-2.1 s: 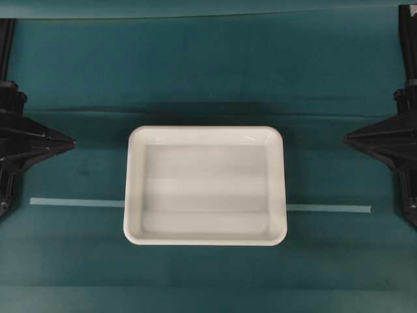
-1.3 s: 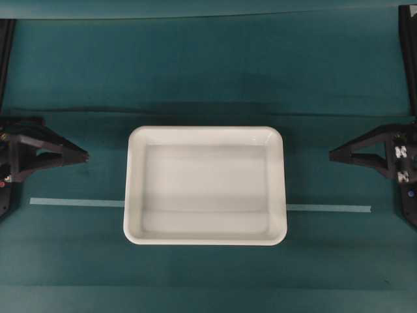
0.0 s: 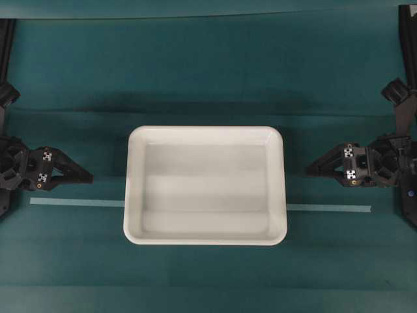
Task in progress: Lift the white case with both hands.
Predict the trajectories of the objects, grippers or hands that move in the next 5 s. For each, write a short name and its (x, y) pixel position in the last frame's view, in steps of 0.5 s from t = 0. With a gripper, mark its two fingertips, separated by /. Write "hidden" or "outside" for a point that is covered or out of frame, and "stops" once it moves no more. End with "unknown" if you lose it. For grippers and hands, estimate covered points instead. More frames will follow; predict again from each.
robot's left gripper: (83, 178)/(97, 178) (97, 181)/(109, 180) (112, 180)/(125, 181) (121, 179)/(134, 182) (130, 177)/(144, 181) (134, 177)/(147, 181) (133, 178)/(143, 181) (135, 179)/(137, 180) (134, 179)/(136, 180) (138, 178)/(140, 178) (138, 173)/(140, 173)
robot's right gripper: (303, 171)/(320, 171) (296, 179)/(310, 181) (286, 180)/(299, 181) (278, 180)/(290, 181) (273, 180)/(286, 182) (273, 179)/(286, 181) (275, 181)/(284, 182) (279, 184)/(282, 184) (277, 184)/(280, 184) (277, 186)/(280, 187) (284, 189)/(288, 190)

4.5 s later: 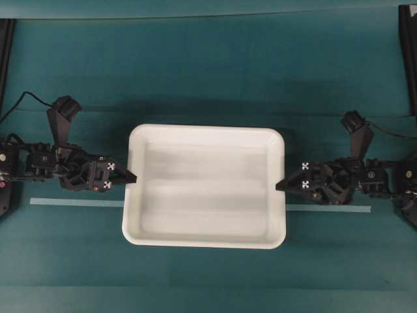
white rectangular case: (205, 186) (209, 184) (213, 182) (215, 178) (215, 168) (221, 159) (222, 149) (223, 137) (227, 119) (230, 109) (230, 109)
robot's left gripper: (138, 178)/(140, 178) (138, 173)/(140, 173) (141, 180)/(143, 180) (131, 170)/(132, 170) (126, 160)/(127, 159) (125, 150)/(126, 149) (122, 142)/(123, 141) (115, 126)/(116, 124) (105, 110)/(104, 108) (93, 95)/(92, 92) (90, 92)/(89, 89)
robot's right gripper: (277, 185)/(280, 186) (284, 189)/(287, 190) (292, 181)/(295, 183) (300, 171)/(304, 173) (304, 164)/(307, 166) (316, 153)/(319, 156) (318, 144)/(321, 146) (328, 131)/(329, 134) (345, 114)/(345, 118) (365, 95)/(364, 100) (365, 95)/(364, 100)

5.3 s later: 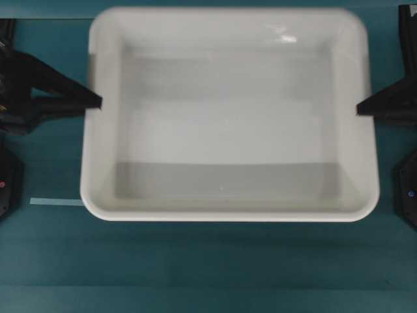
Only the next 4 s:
white rectangular case: (229, 113) (218, 156) (211, 177) (215, 178) (212, 182) (210, 183) (210, 184) (210, 185) (205, 185)
robot's left gripper: (101, 106)/(101, 103) (123, 144)/(125, 143) (133, 165)/(135, 165) (135, 174)/(138, 174) (134, 179)/(136, 178) (131, 181)/(133, 180) (132, 179)/(134, 179) (114, 180)/(143, 179) (112, 170)/(136, 172)
robot's right gripper: (353, 109)/(353, 113) (312, 155)/(315, 157) (291, 177)/(295, 178) (292, 174)/(296, 174) (287, 178)/(292, 179) (286, 180)/(291, 181) (286, 181)/(291, 181) (277, 181)/(307, 183) (285, 171)/(312, 175)

